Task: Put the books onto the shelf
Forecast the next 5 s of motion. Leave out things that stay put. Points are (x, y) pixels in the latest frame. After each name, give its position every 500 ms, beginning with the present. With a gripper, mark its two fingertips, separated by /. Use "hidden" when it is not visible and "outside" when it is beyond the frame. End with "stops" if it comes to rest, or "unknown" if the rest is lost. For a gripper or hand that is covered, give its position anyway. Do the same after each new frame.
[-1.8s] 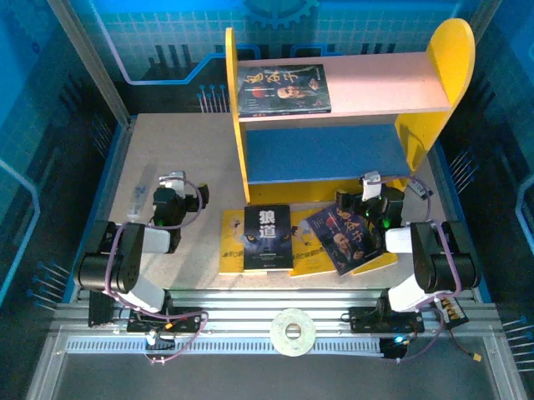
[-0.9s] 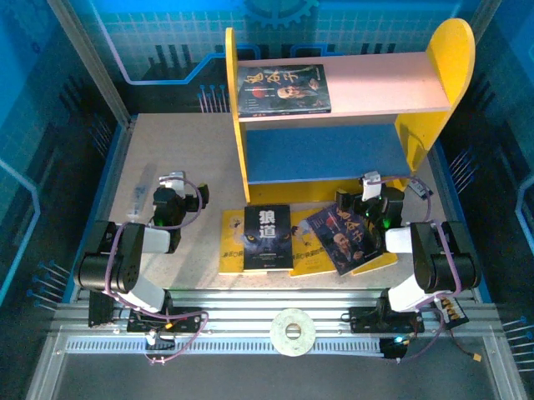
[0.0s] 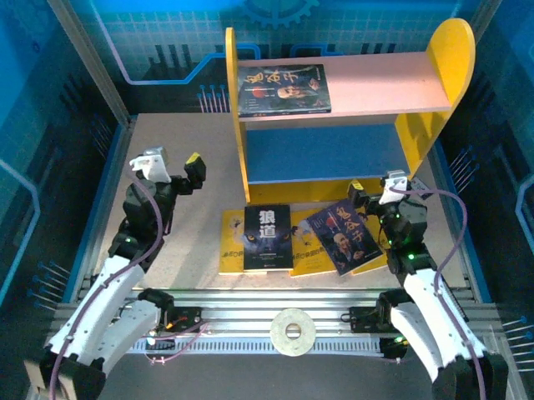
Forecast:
black book with wolf cover: (268, 238) (268, 238) (268, 238) (268, 238) (267, 238) (266, 237) (269, 233) (275, 228) (280, 223) (279, 192) (314, 111)
robot's left gripper: (161, 157)/(194, 154) (184, 196)/(215, 190) (211, 249)/(239, 241) (229, 250)/(256, 244) (240, 256)/(266, 251) (246, 257)/(271, 252) (248, 253)/(268, 250) (252, 250)/(264, 249) (262, 241)/(264, 241) (256, 214)/(258, 215) (287, 146)/(289, 146)
robot's right gripper: (356, 180)/(388, 176) (325, 210)/(351, 205) (293, 247)/(309, 243) (284, 242)/(295, 240) (288, 245)/(294, 244) (285, 243)/(288, 242) (281, 244)/(289, 242) (277, 246)/(292, 242) (284, 240)/(303, 236) (306, 207)/(326, 196) (336, 194)/(355, 179)

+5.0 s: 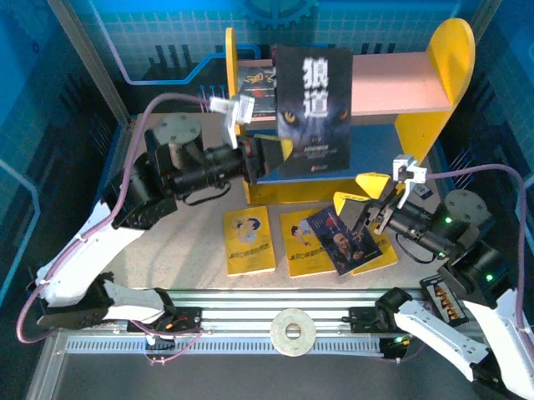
black book with wolf cover: (314, 111) (335, 24) (298, 3) (306, 2) (312, 9) (318, 15) (317, 21) (314, 27) (314, 41) (313, 78) (306, 116)
robot's left gripper: (287, 144)/(290, 144) (313, 57)/(316, 57) (279, 21)/(281, 19) (279, 11)/(281, 10) (300, 26)/(302, 25) (297, 44)/(300, 44) (300, 54)/(303, 54) (297, 57)/(301, 57) (259, 65)/(286, 65) (226, 110)/(252, 120) (251, 132)/(262, 143)
robot's right gripper: (336, 193)/(356, 178) (329, 135)/(349, 123) (320, 68)/(327, 75) (318, 51)/(319, 62) (321, 36)/(318, 48) (326, 33)/(320, 46) (331, 39)/(327, 46) (336, 42)/(335, 44) (342, 50)/(341, 51) (350, 88)/(349, 86) (343, 118)/(342, 116)

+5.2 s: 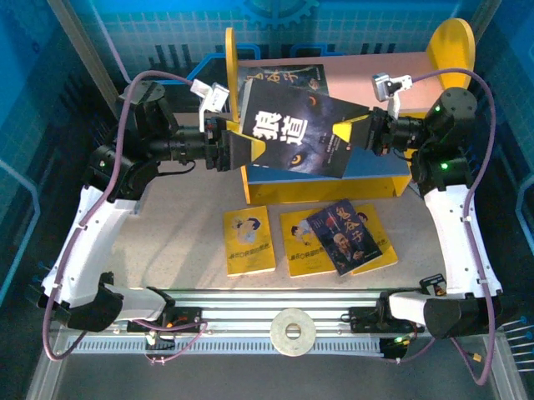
black book with wolf cover: (301, 127) (299, 134) (299, 136) (289, 123) (283, 119) (284, 115) (290, 93) (291, 79) (289, 76) (286, 78) (285, 81)
robot's left gripper: (256, 135)/(264, 146) (260, 139)/(261, 141) (256, 141)/(257, 143) (250, 131)/(251, 133) (245, 128)/(247, 130) (233, 114)/(246, 127) (194, 112)/(220, 115) (194, 123)/(219, 124) (186, 133)/(211, 134) (182, 135)/(208, 135) (182, 136)/(208, 137)
robot's right gripper: (335, 128)/(335, 126) (332, 132)/(331, 130) (333, 131)/(331, 125) (331, 136)/(329, 129) (318, 140)/(317, 138) (319, 139)/(319, 137) (325, 113)/(325, 112) (322, 98)/(323, 98) (316, 94)/(318, 94) (313, 91)/(316, 91) (313, 89)/(321, 89)

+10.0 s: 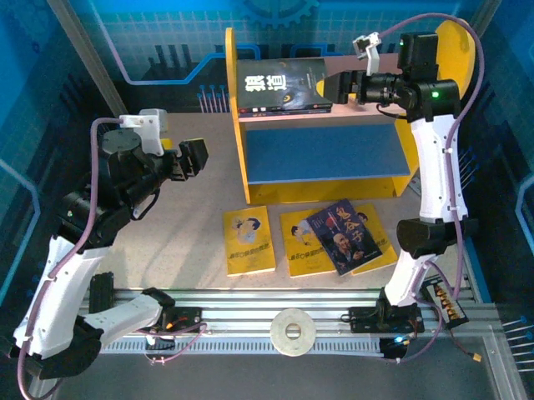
dark purple book with portrait: (344, 237) (344, 237) (344, 237) (344, 237) (344, 237) (344, 237) (344, 237) (342, 237) (340, 237) (338, 238) (325, 239)
robot's left gripper: (172, 142)/(202, 142) (172, 142)/(202, 142) (172, 142)/(201, 142) (172, 142)/(201, 142) (171, 142)/(200, 142) (174, 152)/(203, 151) (208, 200)/(229, 194) (233, 224)/(253, 219) (255, 236)/(274, 232) (267, 238)/(287, 235) (279, 241)/(299, 239)
robot's right gripper: (318, 88)/(333, 86) (316, 92)/(330, 90) (315, 93)/(329, 90) (315, 93)/(329, 91) (318, 94)/(332, 90) (330, 128)/(348, 121) (341, 201)/(362, 201) (347, 217)/(367, 225) (352, 218)/(371, 227) (346, 221)/(361, 230) (333, 230)/(347, 237)

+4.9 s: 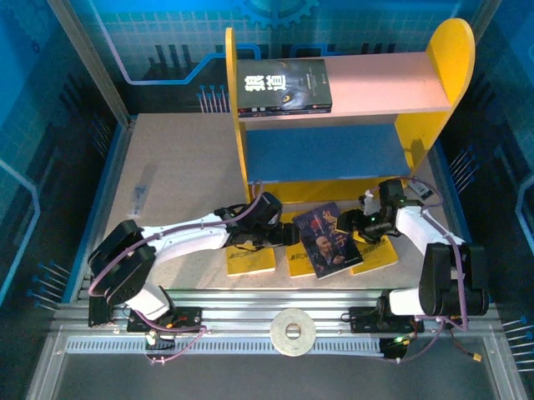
dark purple book with portrait: (327, 239) (315, 241) (310, 242) (308, 241) (307, 241) (305, 240) (305, 240) (303, 241) (303, 241) (301, 234) (300, 233)
robot's left gripper: (276, 242)/(296, 239) (281, 245)/(301, 243) (283, 245)/(302, 244) (280, 249)/(299, 248) (281, 250)/(301, 249) (281, 245)/(300, 244) (281, 245)/(299, 245) (279, 246)/(296, 246) (280, 246)/(296, 246) (292, 239)/(305, 239) (292, 240)/(302, 240)
robot's right gripper: (337, 228)/(351, 235) (327, 233)/(340, 238) (326, 237)/(335, 240) (326, 241)/(334, 243) (323, 243)/(328, 245) (322, 243)/(327, 244) (322, 243)/(327, 244) (320, 243)/(324, 244) (319, 244)/(324, 245) (316, 243)/(320, 244) (313, 243)/(319, 244)

